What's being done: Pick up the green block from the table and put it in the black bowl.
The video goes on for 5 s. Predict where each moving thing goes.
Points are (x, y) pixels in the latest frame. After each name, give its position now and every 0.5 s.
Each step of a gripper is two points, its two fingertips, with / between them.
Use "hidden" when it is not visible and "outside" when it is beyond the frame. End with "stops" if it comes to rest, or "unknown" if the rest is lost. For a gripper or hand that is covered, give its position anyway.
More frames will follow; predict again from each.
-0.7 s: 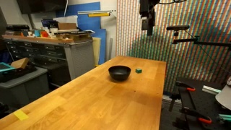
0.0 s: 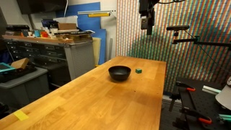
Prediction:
gripper: (149, 35)/(144, 30) (151, 39)/(153, 36) (153, 43)/(160, 45) (151, 43)/(159, 48) (151, 49)/(159, 54) (147, 58)/(155, 63) (144, 65)/(151, 71) (138, 64)/(144, 69) (138, 67)/(143, 72) (136, 70)/(139, 74) (136, 70)/(138, 72)

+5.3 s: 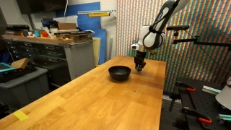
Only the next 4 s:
green block: (139, 69) (136, 61) (130, 57) (124, 60) (120, 67) (118, 73) (118, 75) stops
gripper: (136, 69)/(138, 71) (134, 63)/(136, 65) (127, 55)/(130, 57) (121, 61)/(124, 63) (116, 70)/(119, 72) (117, 75)/(120, 77) (113, 67)/(118, 71) (113, 54)/(117, 58) (117, 46)/(116, 49)

